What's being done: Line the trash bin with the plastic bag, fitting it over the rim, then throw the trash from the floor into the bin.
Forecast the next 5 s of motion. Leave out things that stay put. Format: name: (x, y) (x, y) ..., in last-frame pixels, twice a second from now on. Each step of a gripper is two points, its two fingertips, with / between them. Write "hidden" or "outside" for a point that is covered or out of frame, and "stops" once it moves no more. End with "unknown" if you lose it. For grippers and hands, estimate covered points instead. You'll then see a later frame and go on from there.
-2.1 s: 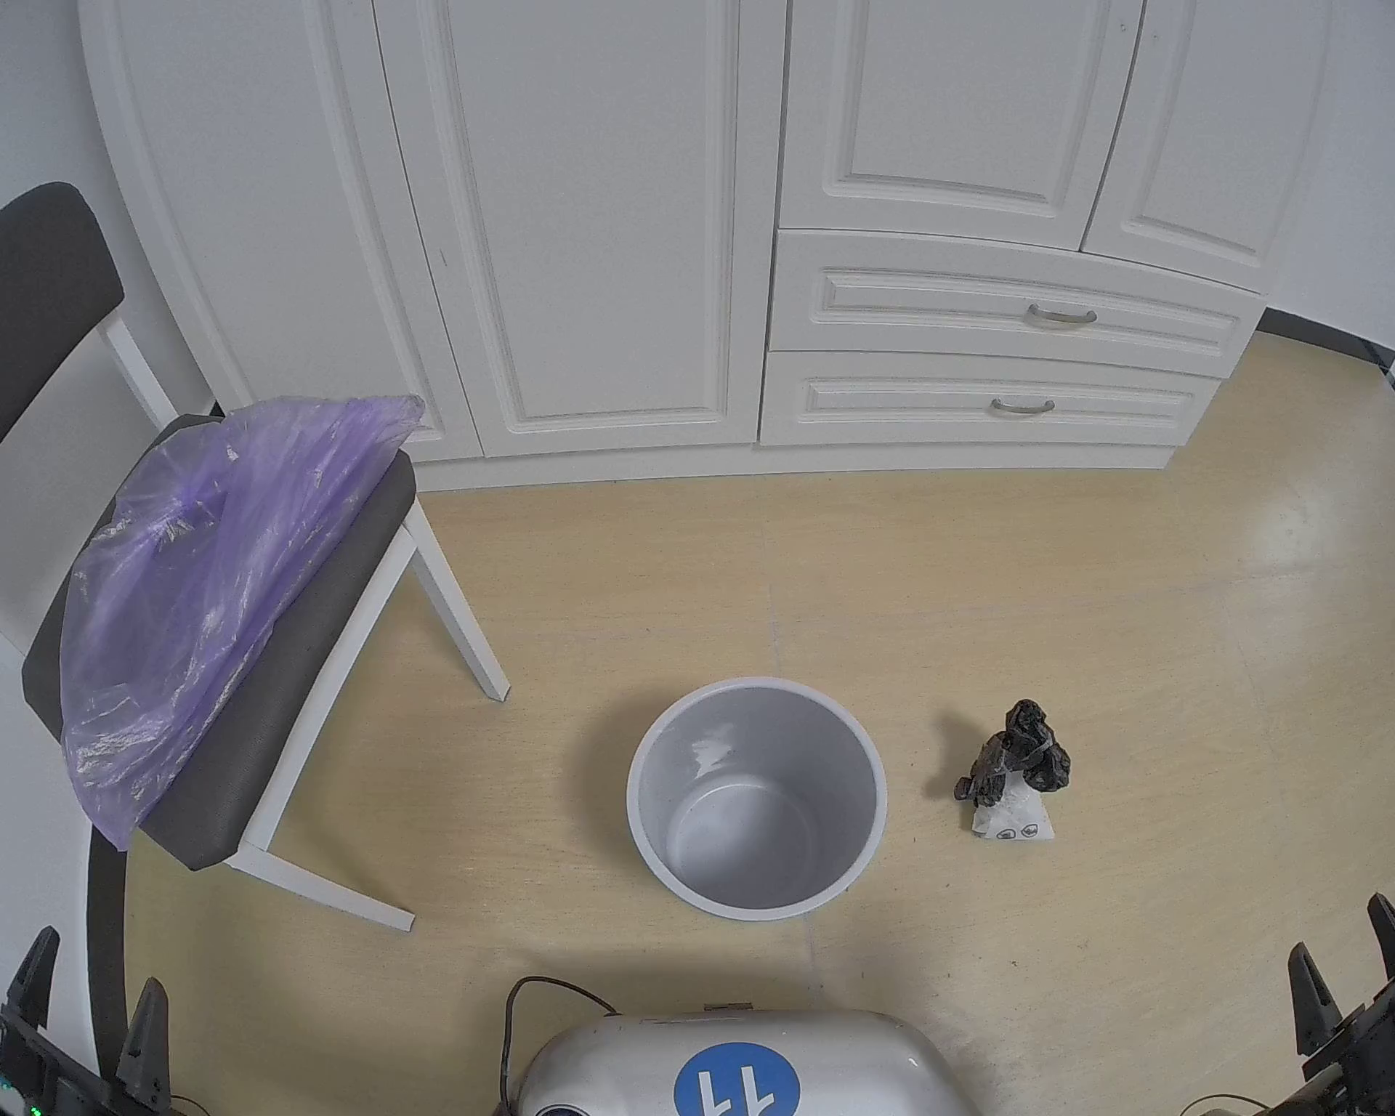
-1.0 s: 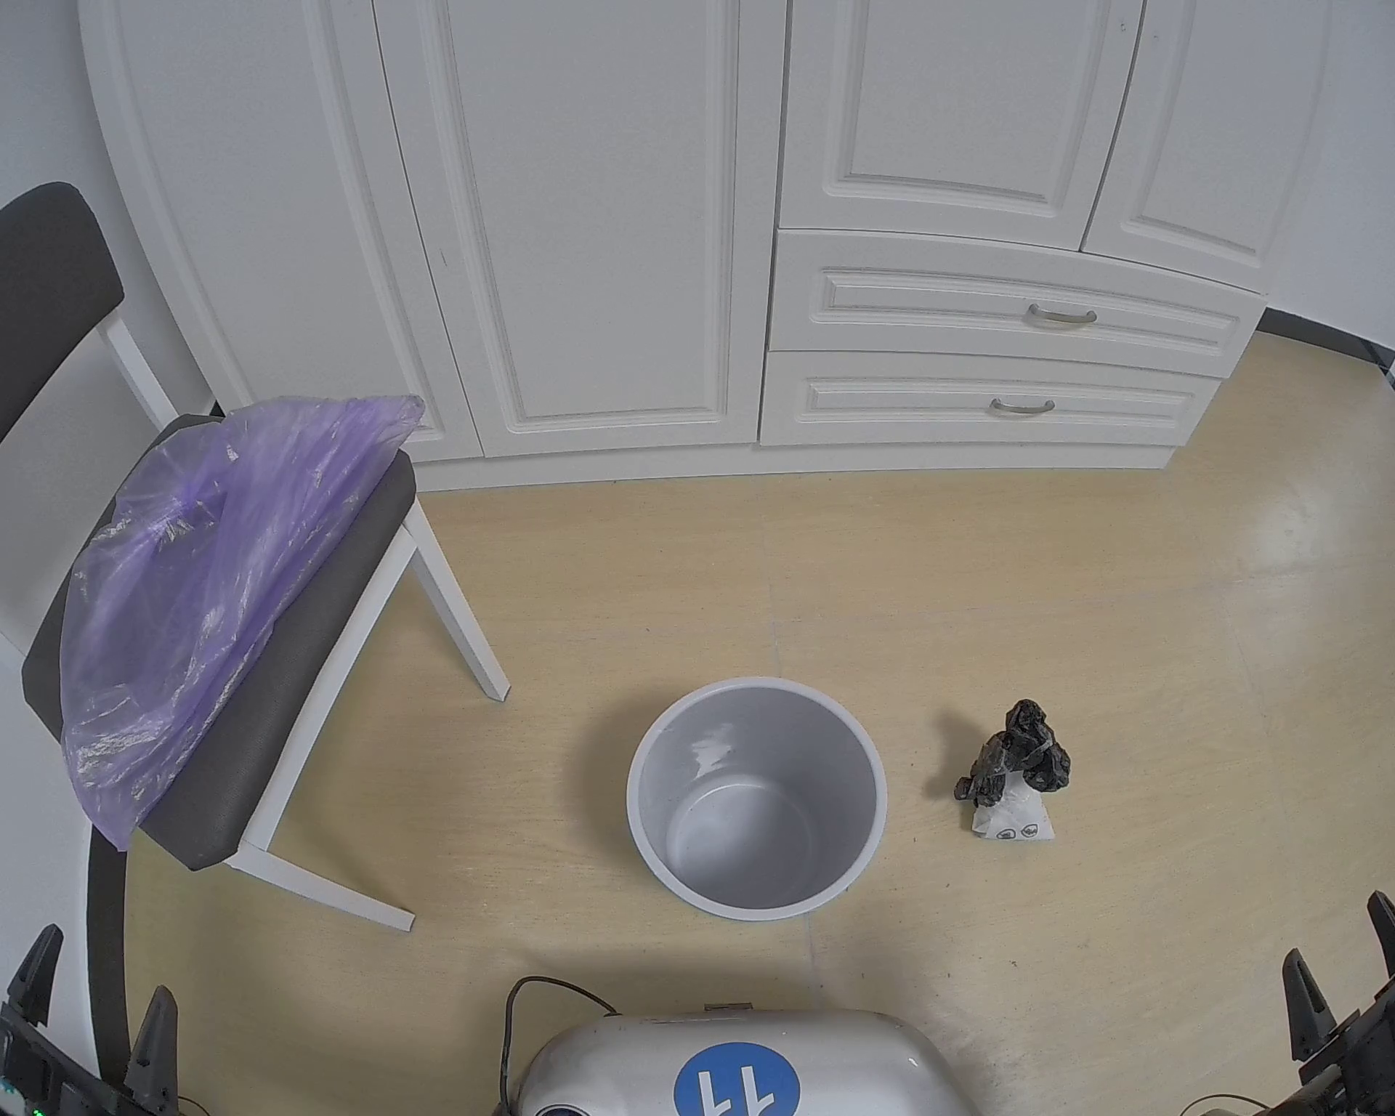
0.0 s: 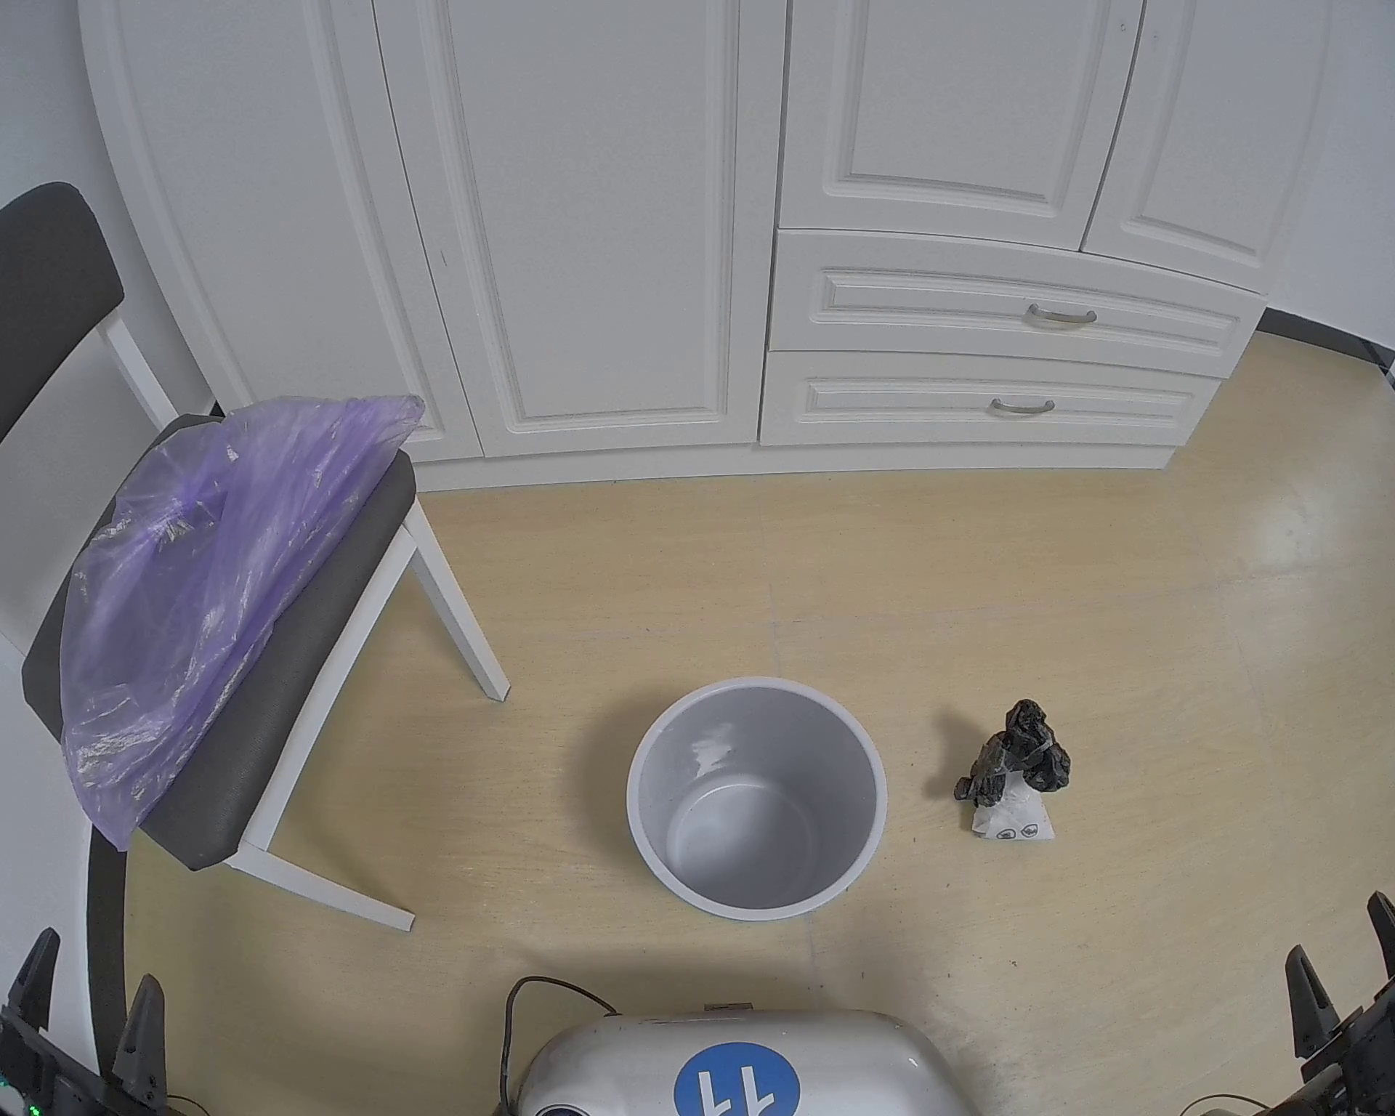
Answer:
robot's left gripper: (60, 940)/(156, 984) (59, 937)/(161, 988) (59, 939)/(154, 982) (5, 883)/(93, 934) (4, 881)/(92, 934) (15, 885)/(110, 960) (3, 766)/(96, 802) (76, 700)/(193, 740) (111, 680)/(225, 753) (74, 687)/(177, 748) (86, 662)/(184, 724)
robot's right gripper: (1296, 952)/(1372, 901) (1293, 955)/(1372, 900) (1299, 949)/(1373, 900) (1297, 951)/(1373, 899) (1323, 925)/(1394, 872) (1320, 936)/(1384, 870) (1360, 751)/outside (1342, 615)/outside (1327, 618)/(1385, 626) stops

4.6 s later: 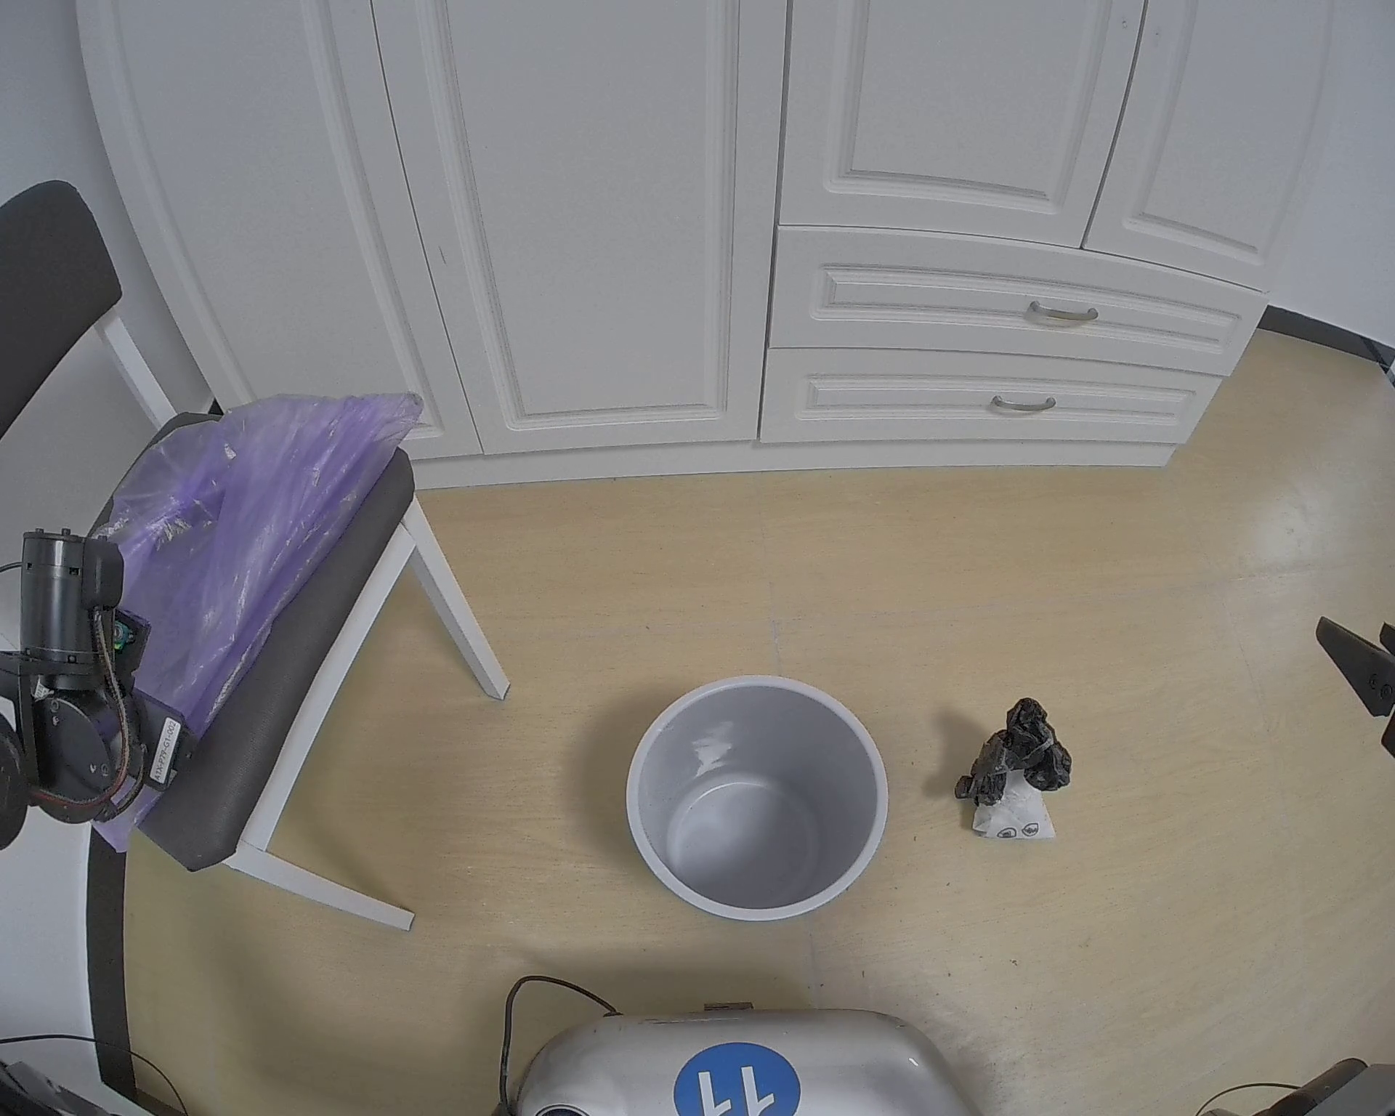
purple plastic bag: (209, 582) (214, 578) (218, 575) (220, 574) (222, 574) (221, 571) (218, 567) (222, 567) (291, 601) (360, 635) (446, 664)
robot's left gripper: (75, 674)/(177, 734) (88, 660)/(186, 722) (123, 613)/(225, 668) (134, 621)/(235, 681) (113, 637)/(211, 700) (98, 612)/(192, 675) (148, 651)/(153, 655) (172, 647)/(177, 650) (204, 604)/(210, 607) (301, 578)/(309, 580) (445, 537)/(454, 538)
robot's right gripper: (1324, 627)/(1384, 632) (1326, 625)/(1387, 632) (1328, 623)/(1389, 631) (1331, 621)/(1391, 629) (1331, 622)/(1391, 630) (1330, 621)/(1391, 631) (1330, 624)/(1391, 632) (1329, 627)/(1390, 635) (1322, 636)/(1384, 638) (1296, 661)/(1360, 654) (1264, 688)/(1336, 671)

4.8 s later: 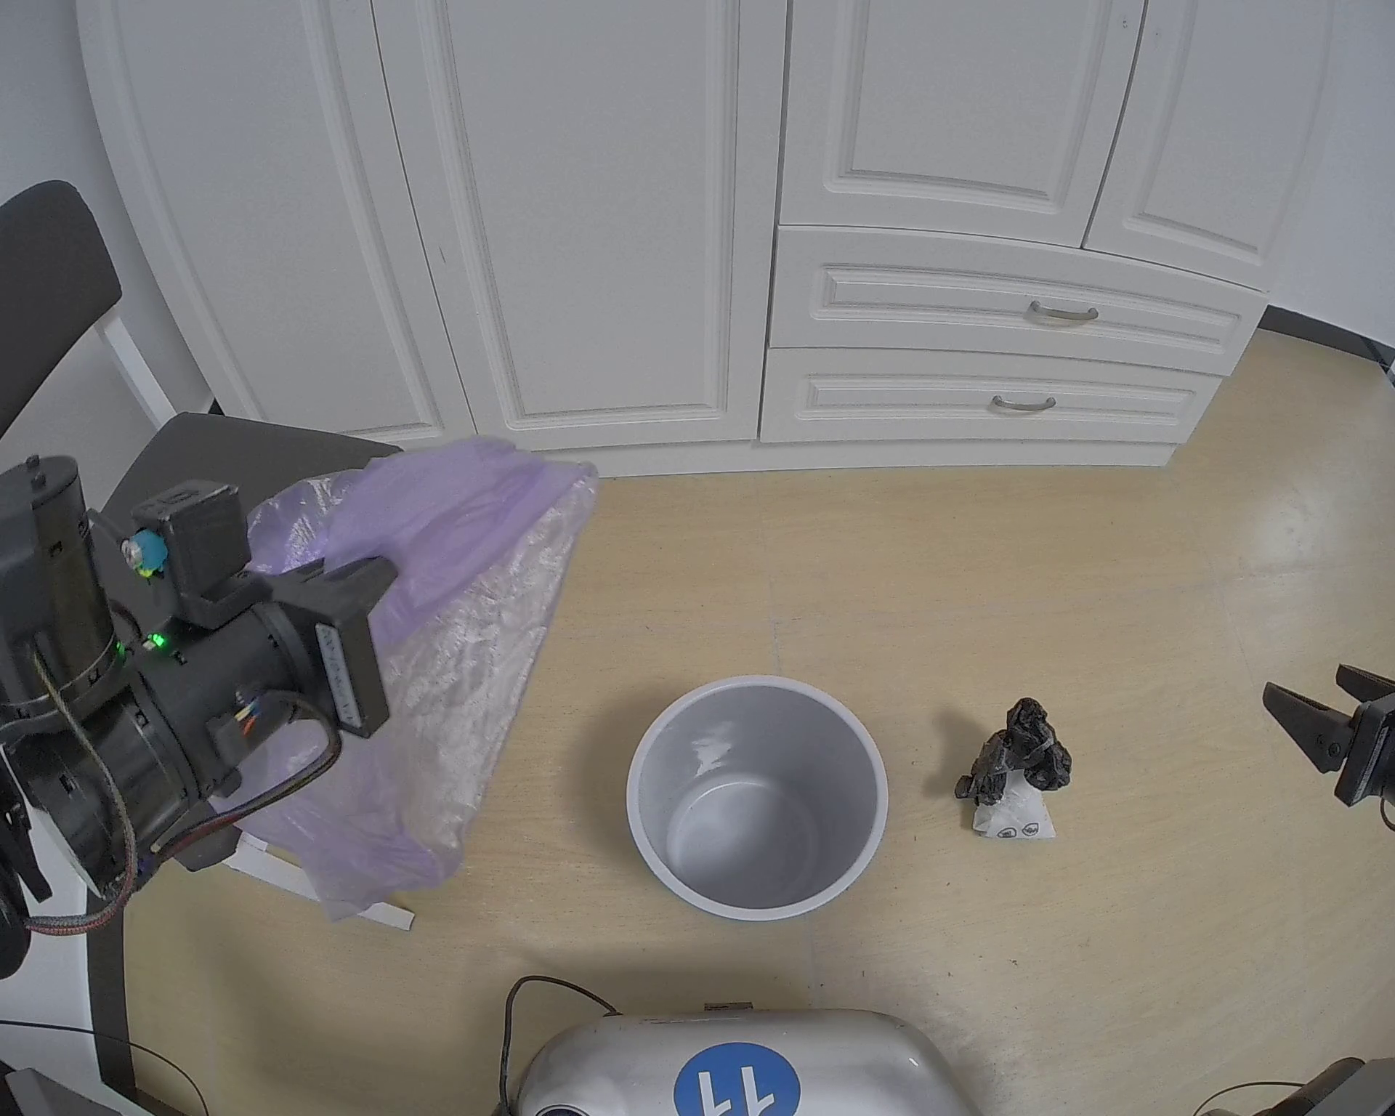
purple plastic bag: (401, 656) (514, 677) (627, 698) (648, 714) (616, 710) (606, 703) (596, 664) (581, 611) (578, 591) (608, 636) (626, 652)
robot's left gripper: (390, 561)/(398, 563) (516, 542)/(525, 542) (547, 545)/(557, 545) (545, 532)/(555, 532) (537, 510)/(548, 510) (522, 493)/(533, 493) (464, 402)/(474, 400) (451, 337)/(460, 333) (469, 286)/(479, 279) (477, 294)/(487, 287) (468, 281)/(476, 272)
robot's right gripper: (1271, 691)/(1340, 674) (1236, 683)/(1318, 665) (1104, 654)/(1209, 613) (1052, 697)/(1169, 647) (1000, 631)/(1121, 604) (966, 663)/(1091, 631) (914, 664)/(1037, 653) (813, 733)/(910, 748) (817, 726)/(905, 744) (797, 763)/(884, 769) (821, 811)/(845, 809)

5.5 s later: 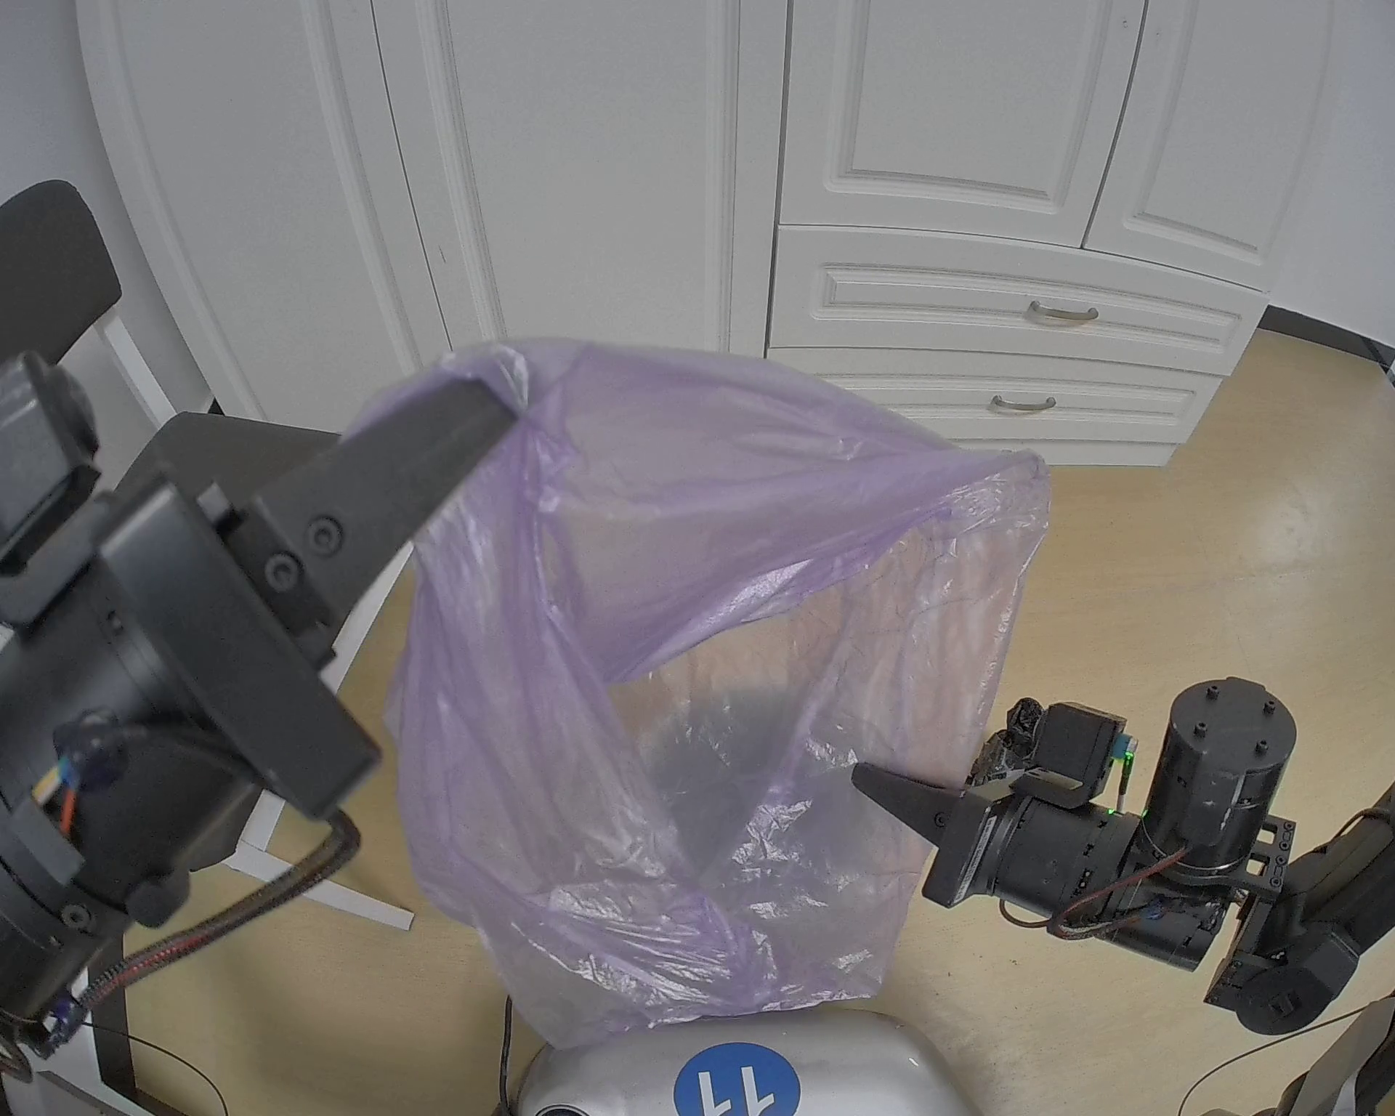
purple plastic bag: (700, 687) (798, 728) (890, 750) (917, 761) (885, 761) (859, 767) (837, 759) (813, 760) (785, 774) (757, 788) (736, 806)
robot's left gripper: (525, 397)/(535, 393) (540, 565)/(550, 566) (639, 768)/(648, 771) (639, 805)/(648, 808) (581, 779)/(589, 782) (527, 729)/(534, 732) (501, 701)/(509, 703) (494, 705)/(501, 706) (498, 675)/(504, 675) (511, 726)/(517, 727) (498, 775)/(504, 776)
robot's right gripper: (859, 776)/(864, 775) (965, 734)/(970, 733) (1052, 657)/(1057, 656) (1075, 667)/(1079, 665) (1074, 689)/(1079, 686) (1102, 777)/(1108, 773) (1122, 786)/(1129, 782) (1105, 771)/(1111, 768) (1021, 770)/(1027, 769) (962, 812)/(968, 811) (933, 873)/(938, 872)

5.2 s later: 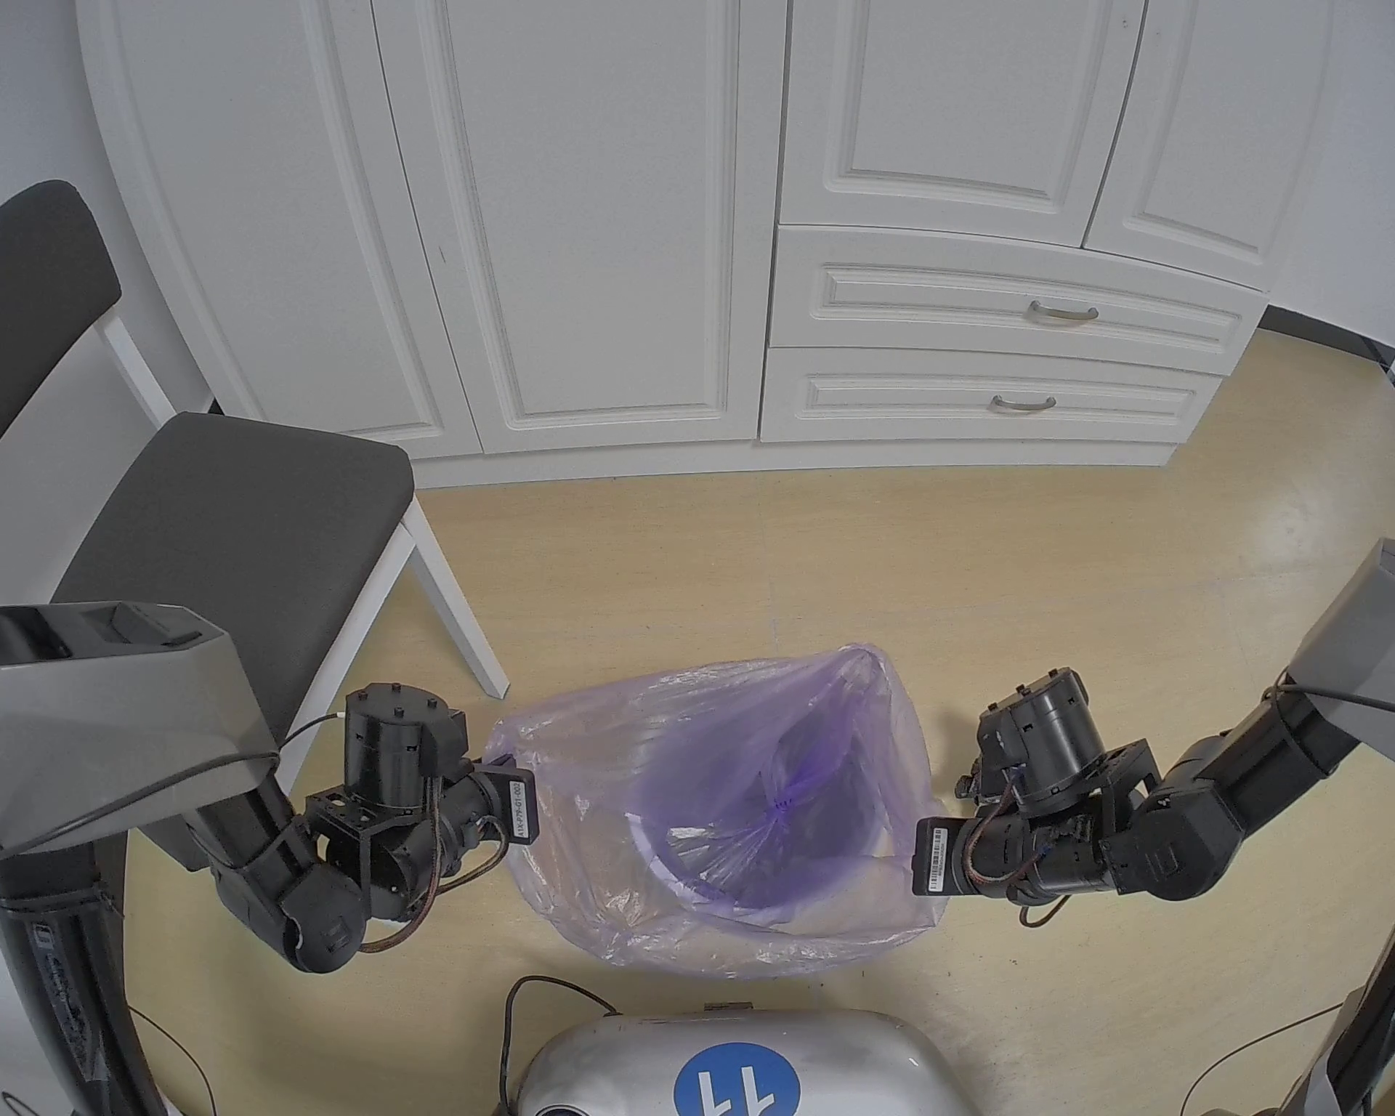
purple plastic bag: (728, 815) (741, 812) (751, 812) (755, 816) (753, 832) (745, 843) stops
robot's left gripper: (504, 767)/(510, 767) (539, 771)/(545, 770) (541, 772)/(547, 771) (553, 775)/(559, 774) (540, 790)/(545, 790) stops
robot's right gripper: (918, 864)/(924, 864) (912, 848)/(917, 849) (937, 830)/(942, 831) (941, 837)/(945, 838) (969, 862)/(974, 862) (920, 871)/(925, 871) (925, 884)/(930, 884) (913, 889)/(1009, 882) (925, 869)/(1012, 862) (957, 841)/(1042, 832) (996, 841)/(1082, 813)

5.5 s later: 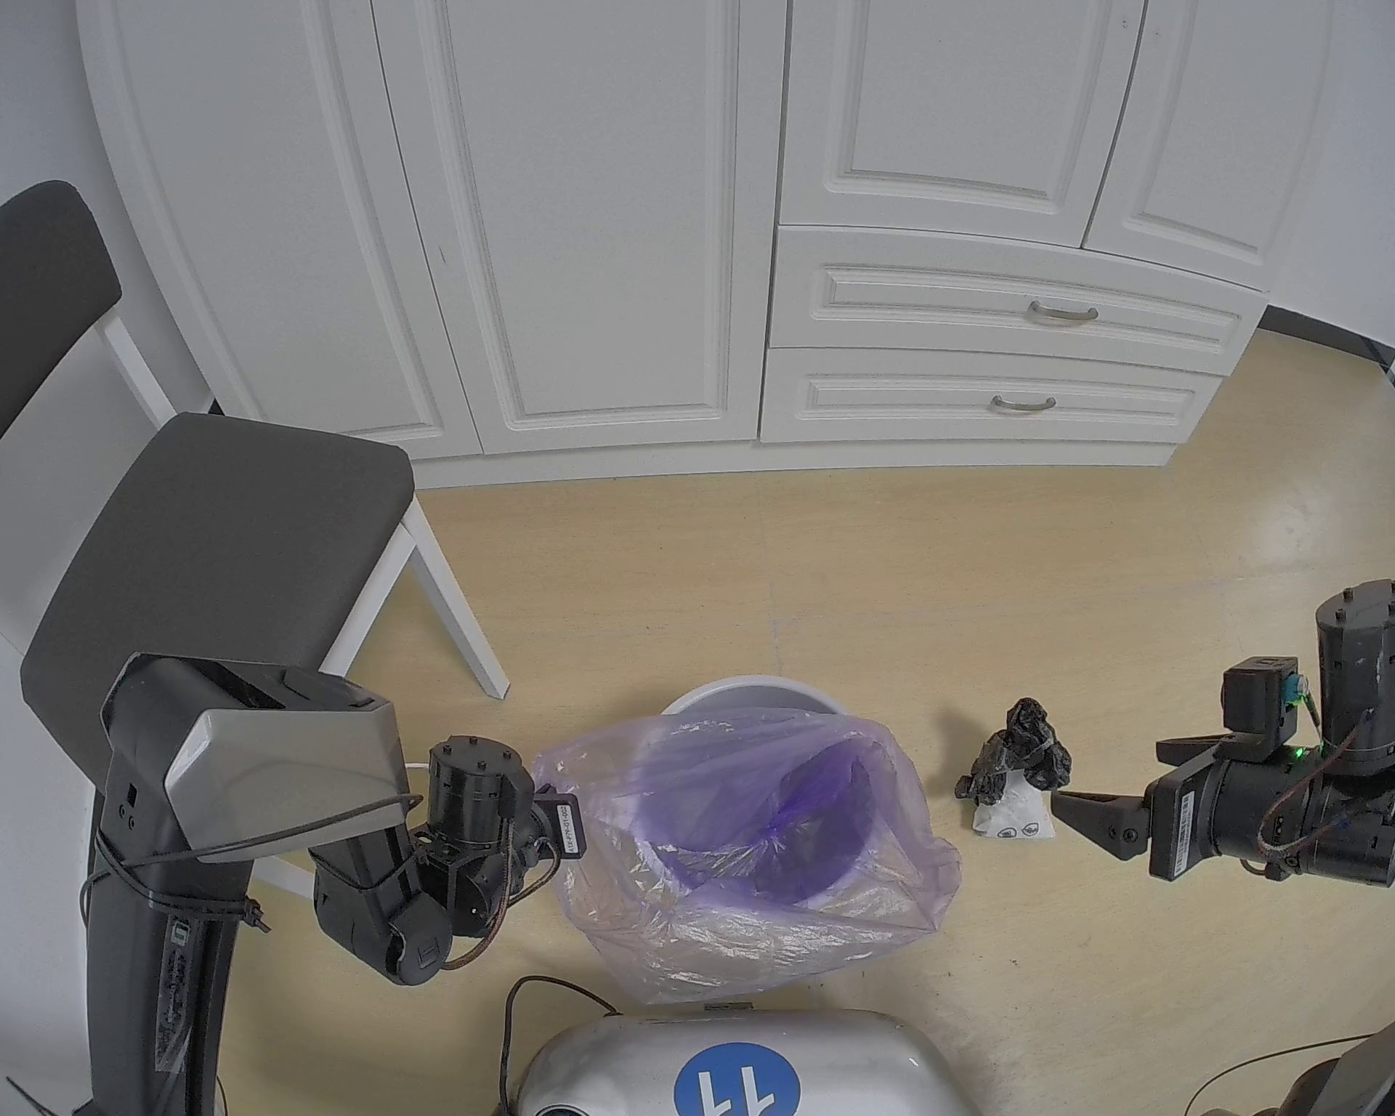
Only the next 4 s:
robot's left gripper: (545, 795)/(550, 795) (533, 787)/(539, 787) (479, 793)/(567, 799) (455, 784)/(559, 803) (424, 736)/(535, 764) (423, 691)/(541, 720) (457, 708)/(572, 739) (461, 662)/(564, 696) (538, 714)/(639, 762)
robot's right gripper: (1059, 798)/(1159, 750) (1027, 725)/(1133, 645) (1015, 739)/(1120, 663) (1033, 733)/(1138, 658) (1034, 741)/(1138, 668) (1021, 738)/(1126, 687) (981, 745)/(1082, 705) (942, 766)/(1039, 752) (894, 813)/(988, 801)

